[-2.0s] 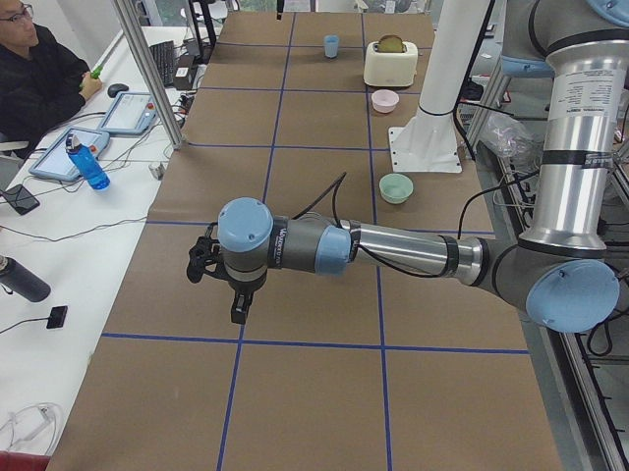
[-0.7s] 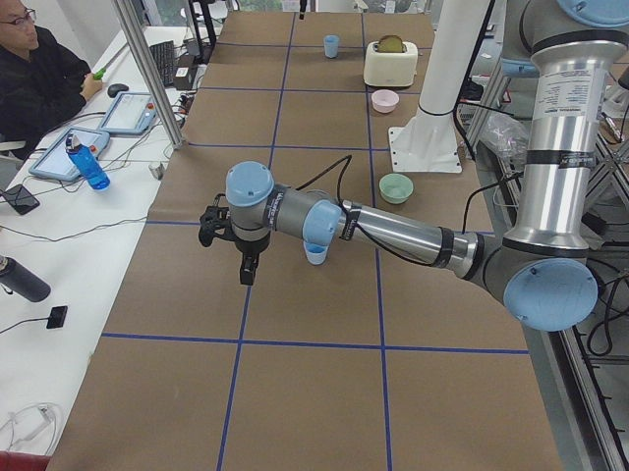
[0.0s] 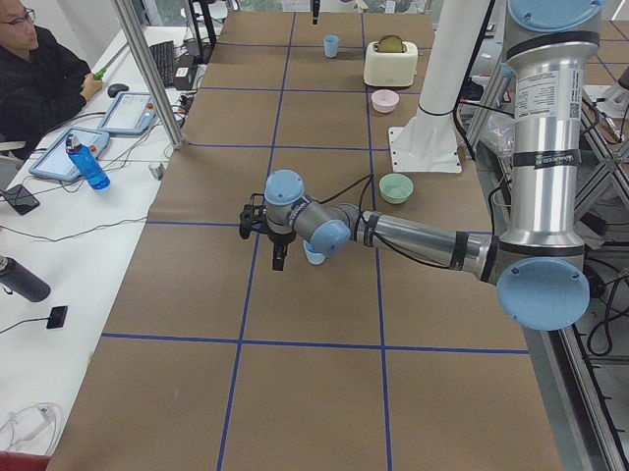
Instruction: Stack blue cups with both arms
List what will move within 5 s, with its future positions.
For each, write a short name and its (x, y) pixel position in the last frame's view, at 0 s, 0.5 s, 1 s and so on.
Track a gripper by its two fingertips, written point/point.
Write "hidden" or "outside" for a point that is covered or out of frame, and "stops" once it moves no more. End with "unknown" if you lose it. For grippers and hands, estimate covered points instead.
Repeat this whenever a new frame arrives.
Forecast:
light blue cup: (316, 252) (316, 252) (316, 252) (316, 252) (316, 252) (309, 220) (304, 190) (300, 167) (296, 144) (294, 129) (294, 130)
robot's left gripper: (280, 267)/(285, 239) (296, 265)/(300, 239) (306, 263)/(310, 239) (311, 266)/(315, 242) (313, 262)/(315, 252) (313, 247)/(313, 246) (298, 182)/(298, 181) (294, 145)/(294, 145) (293, 137)/(293, 136) stops
robot's right gripper: (317, 27)/(317, 21) (317, 27)/(317, 21) (317, 27)/(317, 21) (317, 27)/(317, 21) (317, 27)/(317, 21) (317, 28)/(318, 21) (320, 32)/(321, 25) (326, 37)/(327, 30) (331, 39)/(331, 32) (333, 42)/(333, 35) (334, 44)/(334, 40)

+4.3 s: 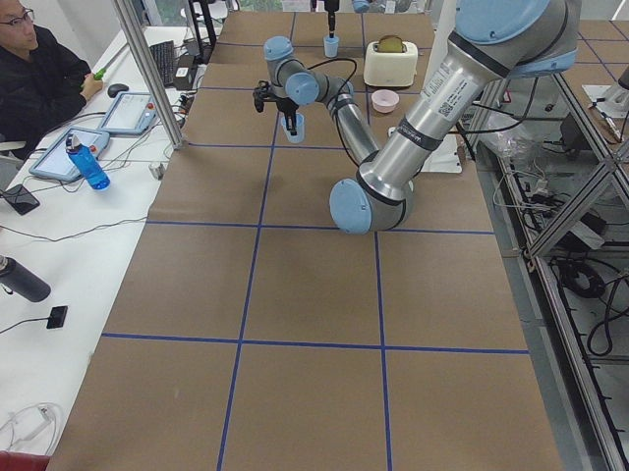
light blue cup: (294, 129) (294, 129) (294, 130) (293, 131) (292, 133) (297, 136) (303, 138) stops
light blue cup: (331, 46) (330, 46) (328, 47) (321, 46) (300, 42) (288, 38) (277, 33) (273, 32) (273, 32) (272, 38) (273, 48)
robot's left gripper: (294, 136)/(294, 135) (294, 136)/(294, 135) (294, 136)/(294, 135) (294, 139)/(294, 138) (293, 141)/(293, 141) (299, 143)/(299, 142) (304, 146)/(304, 145) (306, 146)/(306, 146) (305, 149)/(305, 145) (300, 145)/(302, 128) (272, 150)/(277, 129)
robot's right gripper: (333, 41)/(333, 34) (334, 43)/(333, 37) (334, 44)/(334, 43) (324, 45)/(324, 45) (302, 40)/(302, 40) (282, 32)/(282, 32) (276, 28)/(276, 28) (275, 28)/(275, 27) (275, 27)/(275, 27) (270, 26)/(270, 26) (266, 32)/(266, 32)

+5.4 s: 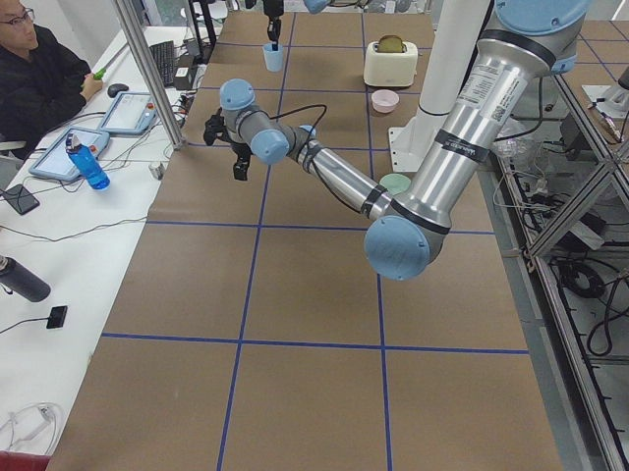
light blue cup: (273, 57) (282, 78) (289, 94) (292, 105) (295, 115) (299, 120) (303, 123) (306, 125) (306, 124) (306, 127) (306, 135)
robot's left gripper: (245, 179)/(254, 155) (222, 216)/(236, 191) (208, 253)/(224, 226) (203, 271)/(221, 243) (202, 277)/(220, 248) stops
robot's right gripper: (274, 51)/(275, 51) (283, 71)/(283, 71) (289, 86)/(289, 86) (291, 105)/(292, 105) (294, 112)/(294, 112) (298, 112)/(299, 112) (303, 116)/(303, 115) (304, 117)/(304, 116) (305, 116)/(305, 116) (304, 116)/(304, 115) (300, 116)/(302, 110)

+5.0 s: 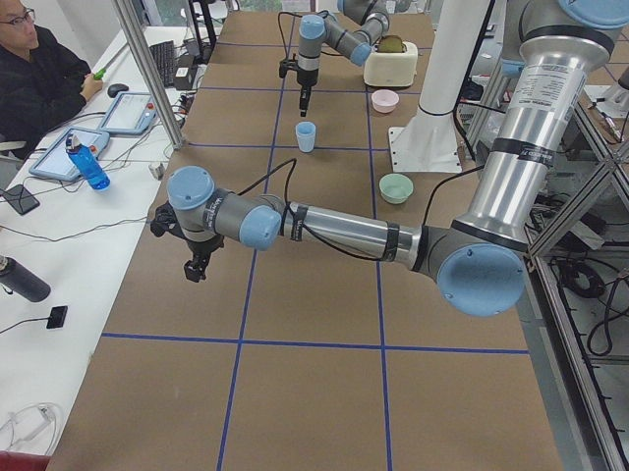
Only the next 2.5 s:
robot's left gripper: (202, 277)/(219, 248) (202, 278)/(220, 249) (204, 282)/(222, 252) (212, 287)/(228, 257) (221, 293)/(237, 262) (223, 293)/(239, 262)
robot's right gripper: (300, 116)/(302, 110) (281, 91)/(285, 81) (271, 54)/(273, 45) (279, 30)/(279, 21) (287, 16)/(288, 8) (288, 14)/(288, 6)

